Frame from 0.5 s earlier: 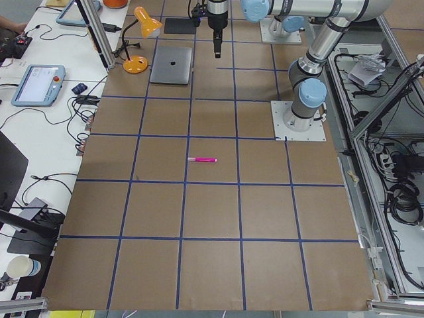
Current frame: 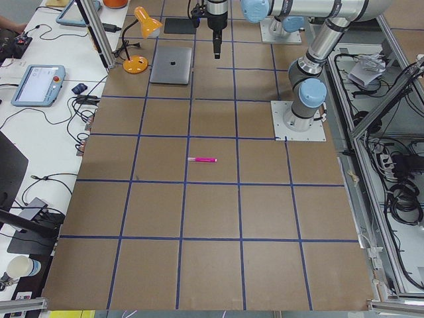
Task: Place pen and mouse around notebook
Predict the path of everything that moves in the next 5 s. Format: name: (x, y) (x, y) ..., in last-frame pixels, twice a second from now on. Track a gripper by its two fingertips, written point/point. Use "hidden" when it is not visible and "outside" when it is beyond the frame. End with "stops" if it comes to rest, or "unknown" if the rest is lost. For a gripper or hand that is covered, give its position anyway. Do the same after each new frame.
pink pen: (202, 160) (202, 160) (202, 160) (202, 160) (202, 160) (202, 160) (202, 160) (202, 160) (202, 160) (201, 160) (193, 153)
white computer mouse: hidden hidden hidden hidden hidden (213, 7) (213, 7) (213, 7) (211, 6) (205, 1) (189, 9)
right gripper: (217, 58)/(217, 53) (215, 62)/(215, 56) (213, 66)/(213, 61) (211, 80)/(211, 74) (207, 113)/(207, 106) (203, 146)/(203, 138) (203, 159)/(203, 151) (204, 165)/(204, 157) (203, 166)/(203, 158) (201, 164)/(201, 159) (191, 156)/(191, 152)
left gripper: outside outside outside outside outside outside outside (214, 10)/(214, 5) (211, 9)/(211, 4) (205, 4)/(205, 1) (189, 13)/(189, 8)

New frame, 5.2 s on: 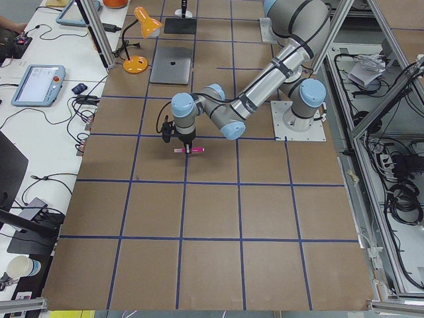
pink pen: (189, 150) (185, 134) (182, 118) (181, 100) (186, 79) (197, 70) (201, 69) stops
white computer mouse: (184, 13) (182, 17) (180, 21) (179, 24) (179, 24) (179, 24) (179, 24) (179, 24) hidden hidden hidden
right gripper: (187, 153)/(187, 149) (185, 137)/(184, 133) (183, 120)/(181, 117) (182, 102)/(180, 99) (189, 81)/(185, 79) (200, 70)/(196, 69) (204, 69)/(199, 67) (206, 69)/(199, 67) (199, 74)/(192, 71) (192, 79)/(185, 75) (192, 78)/(186, 74)
left gripper: (184, 17)/(184, 11) (182, 21)/(182, 15) (180, 24)/(180, 18) (178, 26)/(178, 21) outside outside outside outside outside outside outside

